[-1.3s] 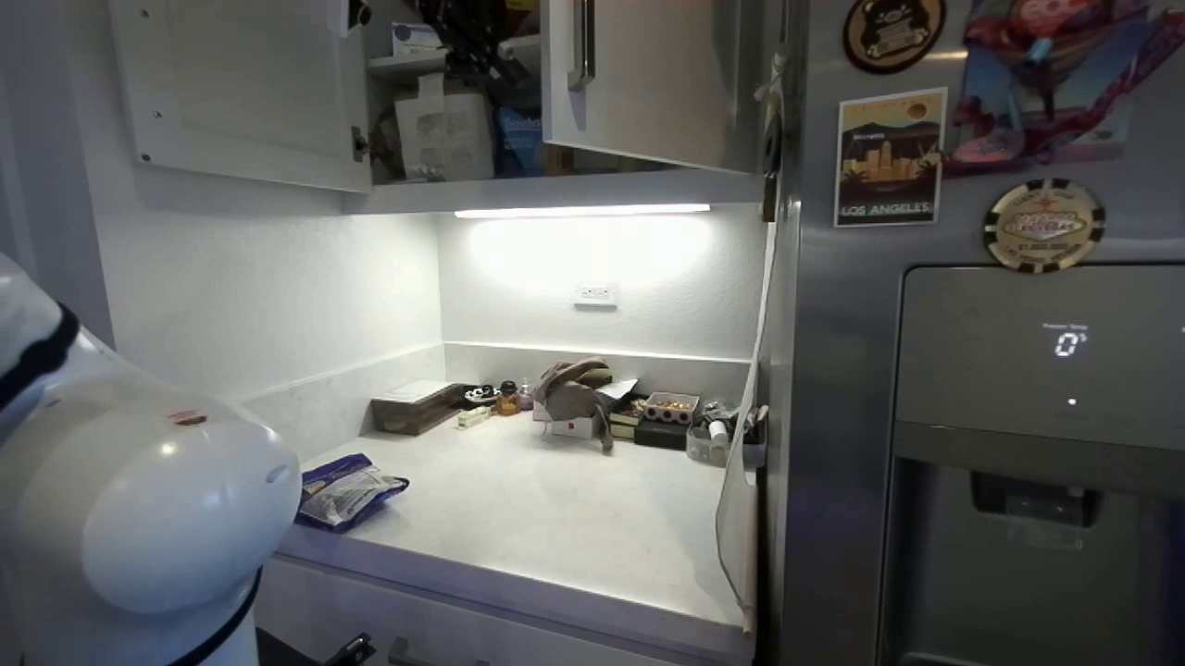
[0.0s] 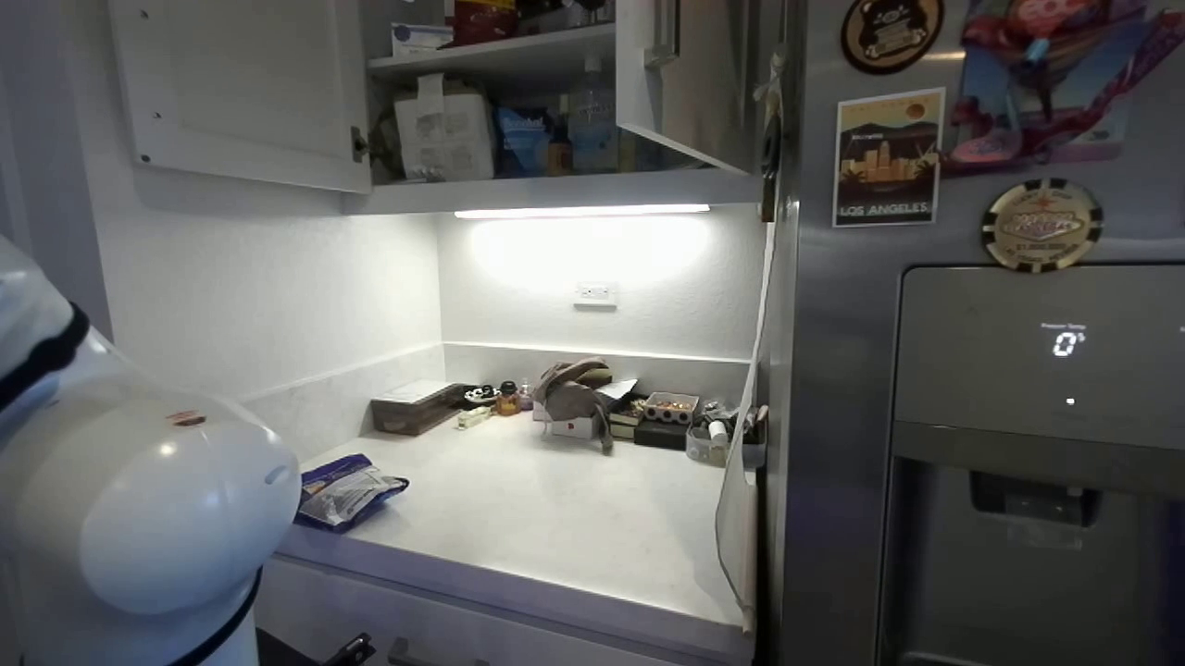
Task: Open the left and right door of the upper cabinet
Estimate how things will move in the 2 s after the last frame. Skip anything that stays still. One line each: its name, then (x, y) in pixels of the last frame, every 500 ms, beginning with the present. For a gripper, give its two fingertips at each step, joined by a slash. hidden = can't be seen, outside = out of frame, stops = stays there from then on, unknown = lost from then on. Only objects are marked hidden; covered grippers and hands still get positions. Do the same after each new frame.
white cabinet door with metal handle: (687, 76) (713, 76) (736, 80) stops
gripper: (602, 5)/(602, 6) (596, 30)/(596, 31) (513, 102)/(513, 103) (464, 106)/(454, 117) (470, 97)/(454, 116)

